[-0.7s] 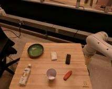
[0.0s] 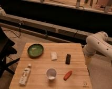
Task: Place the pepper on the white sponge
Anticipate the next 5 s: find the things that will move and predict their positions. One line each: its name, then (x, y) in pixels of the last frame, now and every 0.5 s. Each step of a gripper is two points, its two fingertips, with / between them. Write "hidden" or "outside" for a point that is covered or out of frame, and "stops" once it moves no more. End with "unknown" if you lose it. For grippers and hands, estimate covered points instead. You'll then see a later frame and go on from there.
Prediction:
robot's right gripper: (87, 64)/(83, 52) (87, 64)/(83, 52) (87, 64)/(83, 52) (85, 65)/(82, 52) (84, 65)/(81, 53) (82, 66)/(79, 53) (80, 66)/(76, 54) (77, 67)/(75, 55) (77, 68)/(73, 55) (77, 75)/(68, 63) (76, 75)/(68, 63)

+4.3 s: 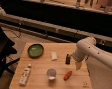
robot's right gripper: (77, 71)/(69, 59) (76, 76)/(68, 64) (76, 76)/(68, 64) (75, 77)/(68, 65) (74, 78)/(68, 66) (74, 78)/(68, 67) (73, 79)/(67, 68) (73, 80)/(67, 69) (73, 79)/(66, 69) stops

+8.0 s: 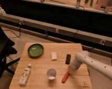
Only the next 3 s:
red pepper: (66, 78) (65, 78) (65, 78) (65, 77) (65, 77) (64, 65) (63, 61)
robot's right gripper: (71, 75)/(67, 69) (72, 79)/(64, 68) (71, 83)/(61, 73) (67, 82)/(63, 77) (65, 76)/(65, 76) (65, 63)/(64, 62) (64, 60)/(63, 59)

